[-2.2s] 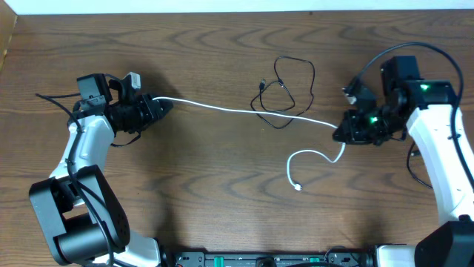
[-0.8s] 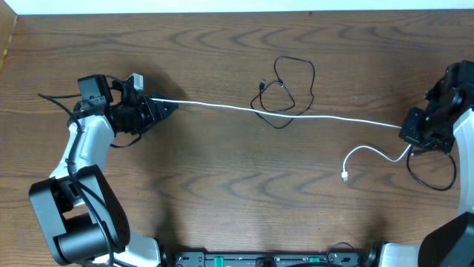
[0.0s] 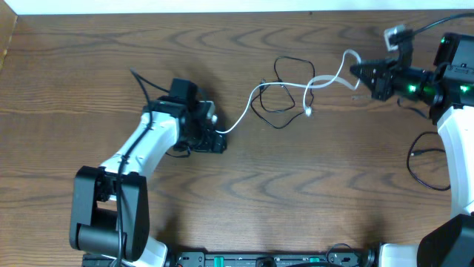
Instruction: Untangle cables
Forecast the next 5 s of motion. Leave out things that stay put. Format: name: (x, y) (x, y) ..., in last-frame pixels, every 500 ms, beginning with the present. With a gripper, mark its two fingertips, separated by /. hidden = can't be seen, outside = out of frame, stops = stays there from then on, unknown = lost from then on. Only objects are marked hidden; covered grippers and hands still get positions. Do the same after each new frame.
white cable: (300, 88) (330, 125) (361, 120) (455, 99) (466, 134) (467, 133) (465, 135) hidden (462, 136) stops
thin black cable: (284, 93) (284, 93) (284, 93) (284, 93) (284, 93) (284, 93) (315, 97) (392, 109) hidden (416, 120) (423, 118)
robot's left gripper: (198, 144)/(227, 147) (221, 140)/(245, 152) (203, 139)/(233, 141) (201, 140)/(232, 141) (201, 140)/(232, 141) (201, 140)/(232, 141) (201, 140)/(232, 141) (201, 140)/(232, 141) (200, 140)/(232, 141) (200, 141)/(232, 141) (199, 122)/(232, 122)
robot's right gripper: (352, 65)/(352, 65) (383, 90)/(383, 90) (403, 72)/(403, 72) outside (425, 59)/(438, 65) (316, 91)/(327, 93) (296, 107)/(296, 107) (408, 48)/(408, 48) (473, 63)/(473, 63) (423, 75)/(455, 88) (322, 90)/(350, 92)

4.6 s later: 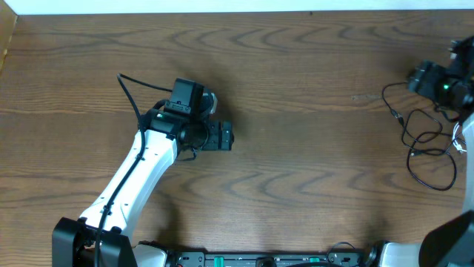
robot's left gripper: (201, 137)/(233, 138) (184, 129)/(218, 126) (154, 166)/(191, 156) (142, 173)/(182, 169) (139, 176)/(179, 172) stops
robot's right gripper: (406, 72)/(434, 84) (319, 104)/(353, 103) (333, 124)/(370, 124) (348, 140)/(391, 137) (349, 188)/(391, 185) (349, 189)/(391, 186) (351, 189)/(392, 186) (354, 156)/(398, 150) (351, 144)/(396, 138) (343, 152)/(384, 146) (343, 152)/(384, 146)

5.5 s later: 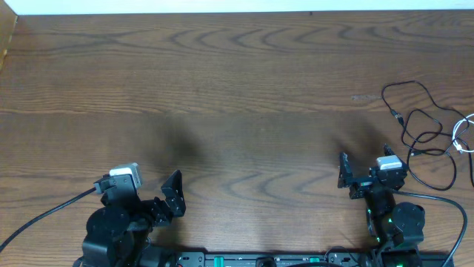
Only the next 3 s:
robot's left gripper: (139, 176)/(179, 172) (135, 169)/(172, 163) (138, 147)/(177, 147) (139, 151)/(178, 150) stops

